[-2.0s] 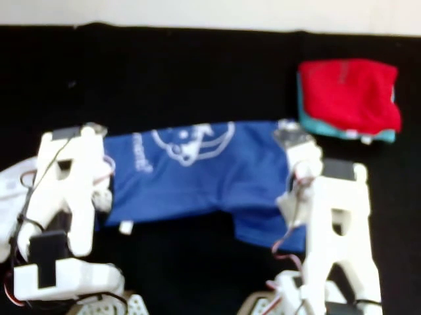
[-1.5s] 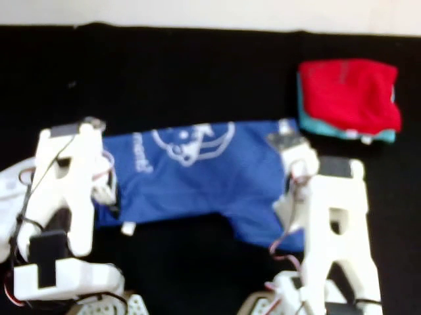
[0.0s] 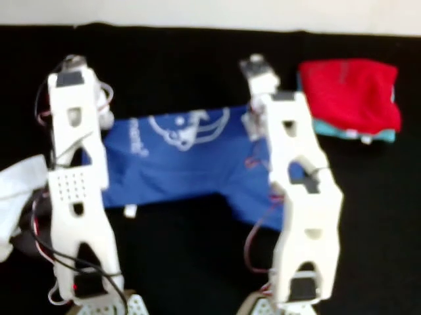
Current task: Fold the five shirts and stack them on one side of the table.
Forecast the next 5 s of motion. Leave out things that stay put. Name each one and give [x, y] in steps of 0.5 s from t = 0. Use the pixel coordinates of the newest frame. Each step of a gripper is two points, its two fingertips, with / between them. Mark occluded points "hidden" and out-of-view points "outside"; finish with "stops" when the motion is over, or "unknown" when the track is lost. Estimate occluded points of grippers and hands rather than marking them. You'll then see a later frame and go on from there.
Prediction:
blue printed shirt: [199, 159] [199, 159] [199, 159] [199, 159] [199, 159] [199, 159] [199, 159] [198, 158] [193, 152] stops
left gripper: [86, 136]/[103, 136] [83, 128]/[100, 128] [89, 135]/[104, 134] [100, 151]/[112, 150] [110, 164]/[118, 162] stops
right gripper: [264, 140]/[280, 136] [270, 126]/[286, 122] [264, 136]/[280, 131] [251, 161]/[268, 155] [242, 190]/[259, 183] [249, 224]/[265, 218] [254, 221]/[261, 218] [260, 199]/[265, 197] [266, 158]/[271, 156] [272, 122]/[278, 120] [273, 121]/[283, 119]

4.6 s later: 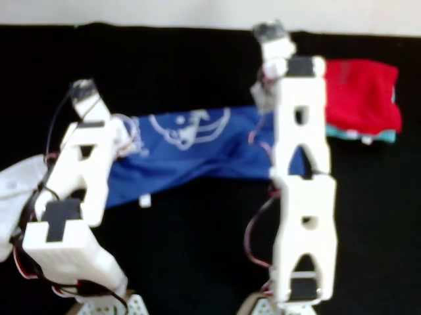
blue printed shirt: [191, 151] [191, 151] [191, 151] [191, 151] [190, 151] [192, 151] [195, 151] [199, 151] [180, 150] [202, 144] [230, 145]
left gripper: [110, 164]/[118, 162] [110, 164]/[118, 162] [101, 154]/[120, 147] [88, 160]/[115, 148] [80, 156]/[107, 152] [86, 156]/[109, 156] [95, 157]/[113, 159] [109, 156]/[114, 156] [77, 148]/[82, 148] [149, 113]/[155, 113] [257, 140]/[261, 143]
right gripper: [274, 115]/[279, 114] [272, 123]/[284, 120] [274, 153]/[290, 151] [276, 158]/[290, 156] [277, 158]/[291, 156] [282, 156]/[294, 154] [289, 157]/[299, 156] [288, 184]/[297, 182] [324, 228]/[331, 230] [323, 239]/[330, 241] [323, 239]/[330, 241]

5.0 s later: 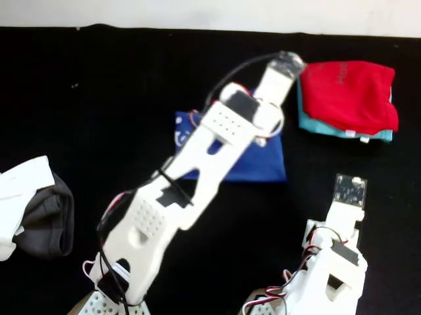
blue printed shirt: [230, 145] [230, 144] [230, 144] [231, 145] [231, 145] [231, 145] [232, 150] [232, 151] [238, 153] [241, 155] [241, 155]
left gripper: [257, 140]/[261, 143] [256, 125]/[261, 127] [247, 138]/[252, 141] [239, 152]/[244, 154] [232, 135]/[237, 136] [224, 146]/[230, 148] [255, 153]/[260, 156] [231, 150]/[236, 153] [249, 164]/[254, 167] [265, 164]/[269, 168] [267, 171]/[272, 174]

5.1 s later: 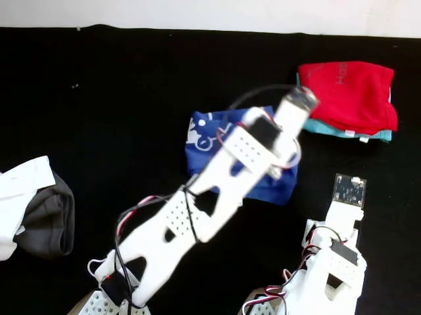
blue printed shirt: [241, 155] [241, 155] [240, 154] [233, 150] stops
left gripper: [268, 173]/[273, 177] [276, 180]/[281, 184] [206, 134]/[211, 136] [179, 128]/[185, 129] [186, 136]/[193, 137] [196, 150]/[202, 152] [206, 165]/[212, 167] [197, 162]/[203, 163] [176, 147]/[182, 148] [167, 144]/[173, 144] [167, 144]/[173, 144]
right gripper: [323, 239]/[330, 241] [323, 239]/[330, 241] [323, 239]/[330, 241] [323, 239]/[330, 241] [323, 239]/[330, 241] [323, 239]/[330, 241] [323, 239]/[330, 241] [323, 228]/[330, 230] [324, 211]/[331, 212] [293, 129]/[301, 129] [262, 116]/[280, 115]

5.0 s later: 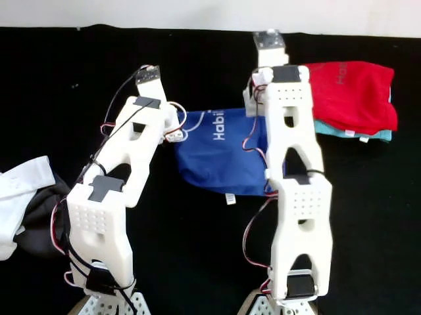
blue printed shirt: [232, 150] [233, 149] [235, 145] [236, 142] [236, 142] [236, 141] [240, 135] [271, 106] [341, 88] [348, 96] [348, 103]
right gripper: [262, 116]/[280, 115] [271, 118]/[278, 118] [272, 113]/[278, 112] [270, 110]/[279, 109] [261, 124]/[281, 122] [257, 138]/[280, 135] [266, 131]/[273, 131] [296, 107]/[302, 107] [359, 94]/[365, 96] [376, 100]/[383, 101] [377, 99]/[388, 102]

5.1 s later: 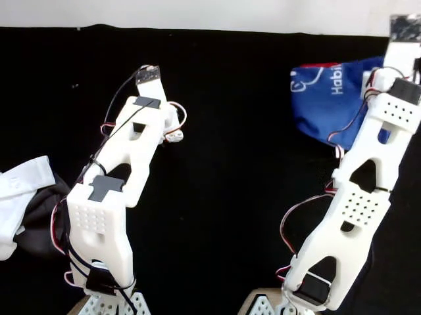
left gripper: [167, 144]/[173, 144] [167, 144]/[173, 144] [167, 144]/[173, 144] [167, 144]/[173, 144] [167, 144]/[173, 144] [167, 144]/[173, 144] [167, 144]/[173, 144] [126, 151]/[138, 149] [74, 160]/[93, 154] [31, 168]/[55, 160] [28, 172]/[43, 168]
right gripper: [378, 99]/[389, 102] [377, 89]/[395, 95] [368, 83]/[386, 88] [344, 75]/[364, 77] [286, 103]/[302, 102] [244, 152]/[253, 150] [237, 175]/[244, 173] stops

